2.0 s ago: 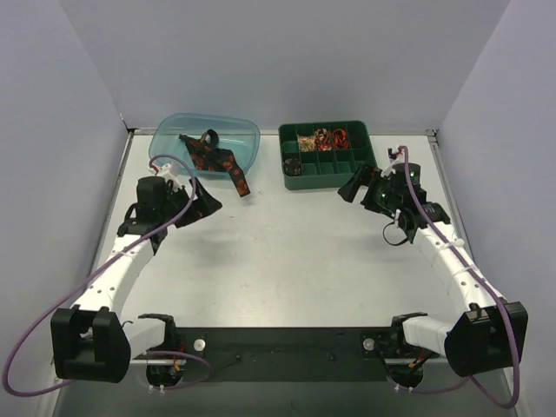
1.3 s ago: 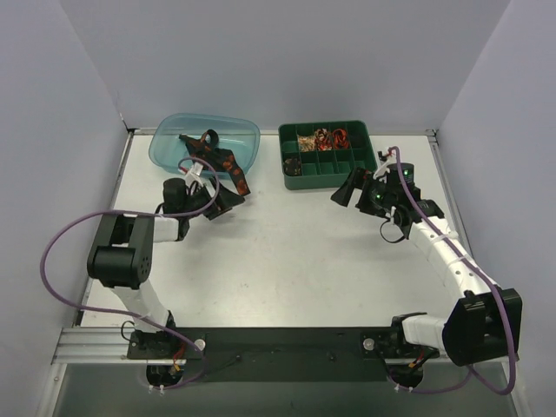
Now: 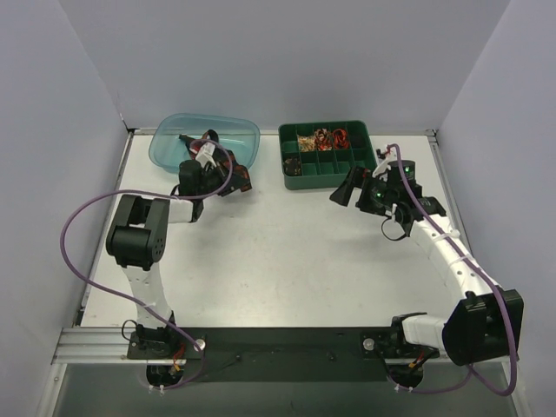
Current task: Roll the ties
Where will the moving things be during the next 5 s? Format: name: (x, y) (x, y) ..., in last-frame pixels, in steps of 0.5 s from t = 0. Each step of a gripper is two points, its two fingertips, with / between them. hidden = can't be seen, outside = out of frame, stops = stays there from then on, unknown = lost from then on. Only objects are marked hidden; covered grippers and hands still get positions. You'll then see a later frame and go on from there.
dark tie with orange flowers: (217, 160) (221, 162) (223, 177) (224, 188) stops
left gripper: (244, 182)/(236, 172) (254, 184)/(250, 176) (248, 225)/(243, 218) (237, 257)/(229, 242) (230, 262)/(217, 235) (227, 266)/(211, 238) (225, 269)/(206, 243) (218, 269)/(199, 244) (215, 274)/(198, 255) (217, 269)/(204, 261) (213, 265)/(204, 260)
right gripper: (330, 199)/(356, 206) (310, 196)/(335, 200) (279, 204)/(300, 208) (256, 221)/(275, 224) (242, 242)/(263, 240) (237, 254)/(254, 254) (234, 264)/(247, 267) (226, 262)/(239, 265) (227, 248)/(240, 250) (245, 237)/(258, 239) (253, 237)/(266, 239)

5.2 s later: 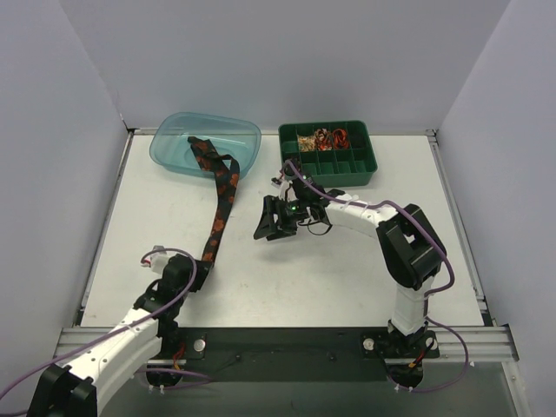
dark tie with orange flowers: (222, 189) (221, 191) (220, 176) (219, 157) (241, 138) (266, 144) (247, 184) (227, 212) (226, 222) stops
left gripper: (211, 265)/(202, 261) (200, 272)/(194, 265) (214, 215)/(208, 208) (228, 152)/(224, 146) (258, 93)/(254, 87) (278, 92)/(274, 87) (244, 167)/(241, 162) (205, 224)/(202, 220) (188, 247)/(185, 243) (181, 248)/(177, 243) (174, 248)/(171, 244)
right gripper: (255, 238)/(268, 240) (254, 237)/(267, 239) (261, 229)/(278, 228) (271, 219)/(292, 218) (281, 217)/(307, 217) (283, 217)/(313, 220) (274, 208)/(306, 213) (258, 200)/(281, 207) (238, 195)/(248, 209) (236, 185)/(244, 202) (237, 180)/(244, 187)

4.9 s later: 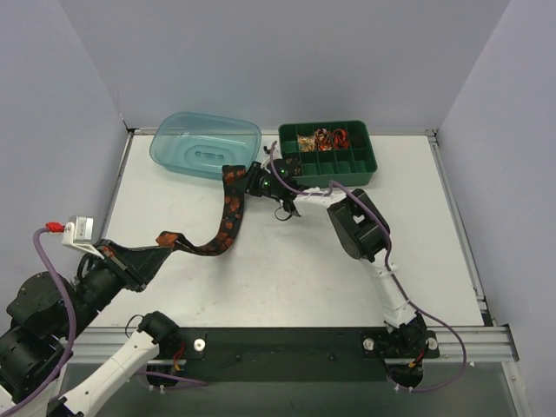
dark tie with orange flowers: (224, 222) (248, 206) (303, 204) (342, 230) (325, 232) (309, 231) (299, 230) (290, 231) stops
left gripper: (173, 249)/(169, 245) (185, 238)/(182, 233) (229, 212)/(226, 207) (259, 204)/(256, 199) (234, 213)/(231, 208) (208, 224)/(205, 220) (190, 230)/(188, 225) (184, 232)/(171, 202) (179, 228)/(164, 194) stops
right gripper: (234, 183)/(241, 190) (270, 152)/(275, 160) (343, 147)/(346, 156) (405, 193)/(404, 202) (402, 207)/(404, 215) (390, 216)/(394, 225) (392, 216)/(395, 225) (377, 207)/(391, 218) (363, 211)/(378, 223) (367, 215)/(377, 224) (371, 213)/(376, 219)

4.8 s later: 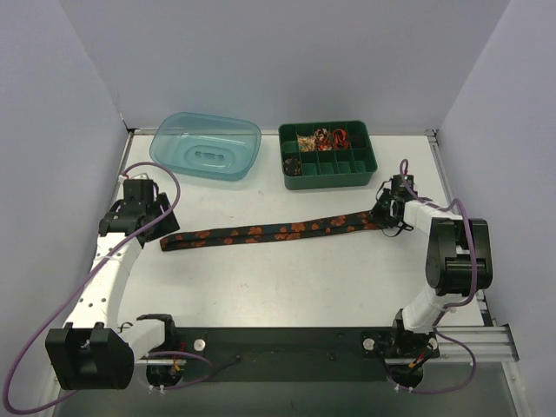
dark tie with orange flowers: (284, 231) (289, 230) (294, 229) (298, 229) (300, 229) (300, 229) (302, 228) (312, 227) stops
left gripper: (180, 228)/(165, 194) (180, 228)/(166, 194) (181, 229)/(167, 195) (182, 229)/(168, 195) (185, 230)/(172, 195) (202, 228)/(186, 195) (228, 225)/(209, 193) (242, 220)/(224, 192) (229, 213)/(217, 203) (209, 236)/(206, 230) (203, 240)/(199, 233)
right gripper: (370, 215)/(374, 222) (374, 207)/(378, 213) (385, 204)/(389, 210) (393, 204)/(398, 211) (388, 206)/(395, 214) (365, 206)/(374, 212) (357, 212)/(367, 214) (370, 211)/(379, 214) (374, 213)/(384, 216) stops

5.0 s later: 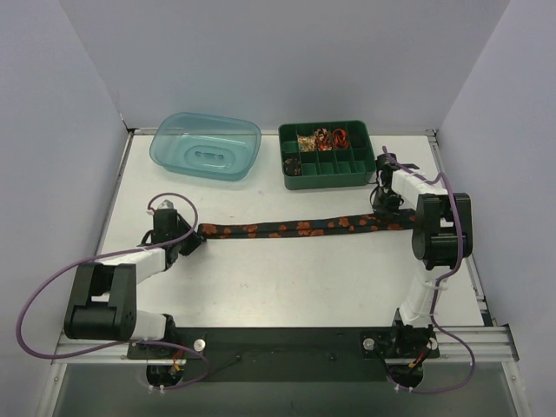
dark tie with orange flowers: (314, 227) (314, 227) (314, 227) (314, 227) (314, 227) (314, 227) (315, 227) (315, 227) (316, 227) (320, 227) (328, 226)
left gripper: (203, 240)/(199, 233) (205, 234)/(200, 228) (207, 227)/(202, 223) (210, 227)/(205, 223) (211, 226)/(207, 223) (200, 209)/(170, 194) (194, 223)/(164, 204) (197, 226)/(173, 209) (199, 226)/(193, 221) (202, 223)/(198, 218) (211, 218)/(208, 213)
right gripper: (374, 213)/(384, 216) (362, 204)/(373, 208) (348, 203)/(358, 206) (341, 202)/(352, 205) (331, 202)/(347, 204) (303, 202)/(321, 198) (251, 212)/(277, 207) (228, 215)/(251, 212) (227, 214)/(244, 212) (229, 219)/(236, 217) (225, 220)/(231, 219)

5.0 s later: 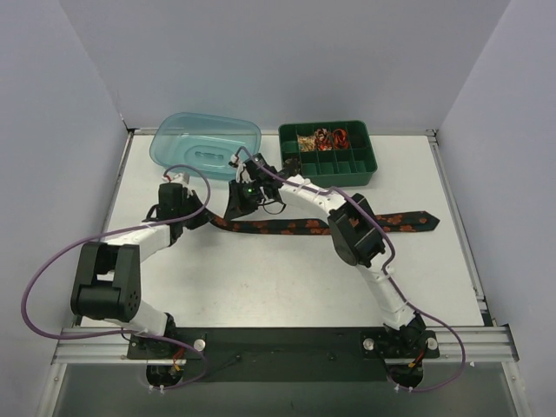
dark tie with orange flowers: (328, 226) (328, 227) (328, 227) (331, 227) (336, 227) (340, 227) (344, 227) (348, 226) (351, 226) (355, 226) (358, 226)
left gripper: (211, 218)/(208, 213) (214, 220)/(210, 214) (220, 218)/(216, 213) (224, 220)/(220, 214) (228, 220)/(224, 214) (236, 225)/(233, 219) (244, 230)/(242, 224) (249, 230)/(247, 223) (257, 227)/(254, 221) (259, 230)/(257, 224) (262, 230)/(260, 223)
right gripper: (225, 220)/(231, 218) (225, 229)/(232, 227) (224, 227)/(230, 226) (226, 224)/(231, 222) (252, 214)/(257, 212) (274, 213)/(280, 212) (279, 221)/(284, 220) (280, 223)/(285, 223) (281, 228)/(286, 227) stops

